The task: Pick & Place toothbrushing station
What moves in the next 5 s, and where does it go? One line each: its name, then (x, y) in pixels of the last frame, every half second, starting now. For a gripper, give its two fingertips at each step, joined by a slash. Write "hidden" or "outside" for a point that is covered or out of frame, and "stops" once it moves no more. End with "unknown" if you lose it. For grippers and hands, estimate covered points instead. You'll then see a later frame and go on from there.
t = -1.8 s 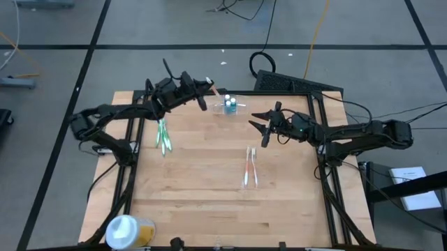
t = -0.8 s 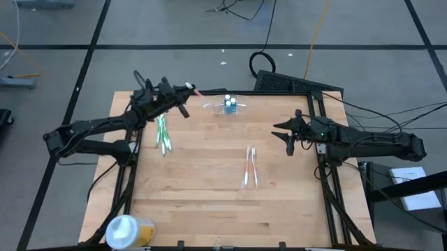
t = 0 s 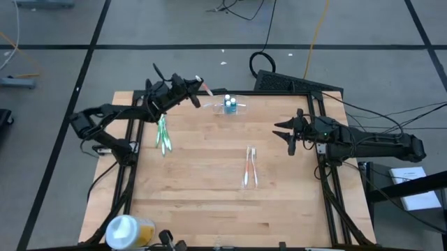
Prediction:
orange toothbrush: (205, 86) (208, 87) (208, 89) (209, 91) (209, 92) (209, 91) (210, 89) (215, 96) (222, 95) stops
robot's left gripper: (203, 79)/(204, 80) (207, 80)/(207, 80) (207, 84)/(208, 84) (208, 85)/(208, 86) (210, 88)/(211, 89) (209, 87)/(211, 89) (209, 83)/(211, 85) (208, 91)/(210, 94) (207, 86)/(210, 89) (211, 92)/(214, 96) (211, 96)/(214, 99)
robot's right gripper: (273, 131)/(274, 125) (273, 131)/(274, 125) (273, 131)/(274, 125) (273, 131)/(274, 125) (273, 131)/(274, 125) (273, 131)/(274, 125) (273, 131)/(274, 125) (273, 131)/(274, 125) (273, 131)/(274, 125) (254, 147)/(255, 142) (252, 160)/(257, 154)

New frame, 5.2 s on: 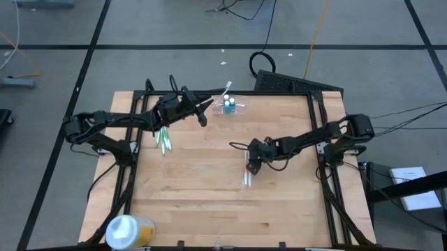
orange toothbrush: (249, 167) (263, 162) (265, 160) (265, 160) (266, 153) (254, 136) (247, 137) (247, 135) (247, 132) (246, 128) (244, 124)
robot's left gripper: (211, 96)/(214, 99) (211, 97)/(214, 100) (211, 97)/(213, 100) (211, 97)/(213, 100) (211, 97)/(213, 100) (214, 99)/(216, 103) (233, 117)/(233, 124) (245, 119)/(245, 132) (246, 123)/(246, 134) (252, 123)/(252, 133) (252, 125)/(252, 130)
robot's right gripper: (251, 159)/(256, 152) (261, 155)/(264, 148) (260, 153)/(265, 147) (262, 154)/(267, 149) (266, 151)/(267, 150) (249, 136)/(250, 135) (244, 134)/(244, 134) (245, 131)/(245, 131) stops

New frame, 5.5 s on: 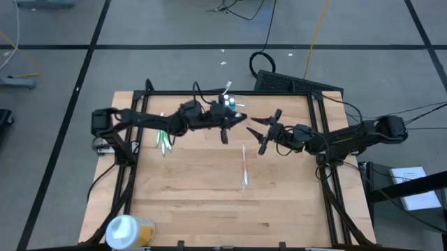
orange toothbrush: (242, 119) (219, 88) (216, 87) (216, 90) stops
robot's left gripper: (247, 116)/(247, 117) (223, 80)/(224, 80) (218, 79)/(218, 79) (221, 85)/(221, 85) (213, 81)/(219, 84) (213, 75)/(221, 81) (223, 83)/(228, 91) (224, 91)/(230, 100) stops
robot's right gripper: (247, 127)/(250, 119) (254, 129)/(258, 118) (254, 129)/(258, 119) (254, 129)/(258, 119) (254, 129)/(258, 119) (254, 132)/(257, 122) (244, 151)/(248, 142) (243, 150)/(248, 142) (244, 155)/(249, 147) (238, 155)/(242, 149) (238, 162)/(241, 155)

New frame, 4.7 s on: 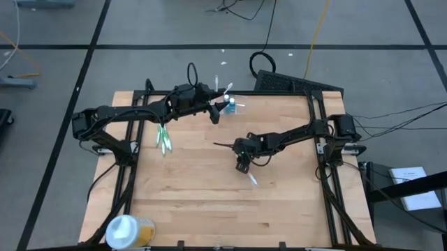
orange toothbrush: (245, 169) (249, 173) (252, 175) (254, 176) (254, 175) (254, 175) (254, 166) (252, 146) (251, 125) (251, 121) (249, 119)
robot's left gripper: (224, 93)/(229, 101) (224, 93)/(229, 101) (222, 91)/(228, 99) (222, 92)/(228, 100) (222, 92)/(228, 100) (223, 92)/(229, 100) (222, 94)/(228, 103) (231, 96)/(235, 105) (246, 110)/(248, 120) (255, 117)/(256, 127) (255, 118)/(255, 121)
robot's right gripper: (237, 159)/(240, 152) (239, 164)/(242, 156) (242, 169)/(245, 161) (246, 166)/(249, 158) (247, 174)/(251, 166) (251, 168)/(252, 165) (247, 152)/(247, 152) (252, 118)/(252, 118) stops

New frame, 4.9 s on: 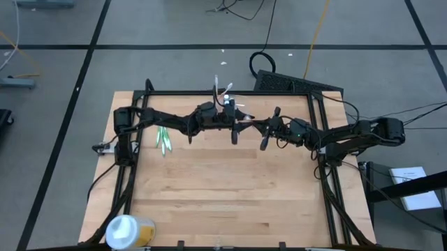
orange toothbrush: (251, 122) (240, 108) (229, 98) (217, 92) (212, 92) (214, 96) (216, 98) stops
robot's left gripper: (255, 119)/(256, 124) (249, 107)/(250, 108) (227, 80)/(227, 80) (217, 81)/(217, 81) (214, 85)/(215, 85) (217, 89)/(218, 90) (215, 87)/(219, 90) (197, 91)/(204, 98) (158, 120)/(169, 123) (153, 127)/(163, 131) (152, 130)/(161, 135)

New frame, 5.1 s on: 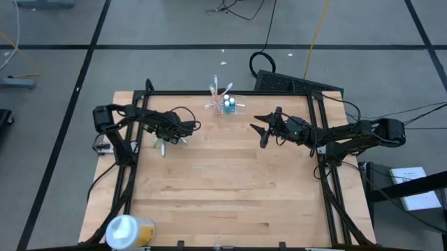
green toothbrush: (159, 130) (159, 130) (160, 131) (161, 131) (161, 131) (161, 131) (163, 130) (166, 128) (178, 129) (203, 132) (228, 135)
green toothbrush: (163, 139) (163, 139) (166, 139) (177, 140) (181, 141) stops
robot's left gripper: (153, 130)/(162, 135) (156, 132)/(163, 135) (160, 134)/(165, 137) (169, 131)/(171, 132) (160, 127)/(165, 129) (155, 132)/(163, 135) (159, 136)/(163, 137) (162, 134)/(162, 134) (174, 126)/(174, 126) (209, 126)/(209, 127) (231, 136)/(231, 137)

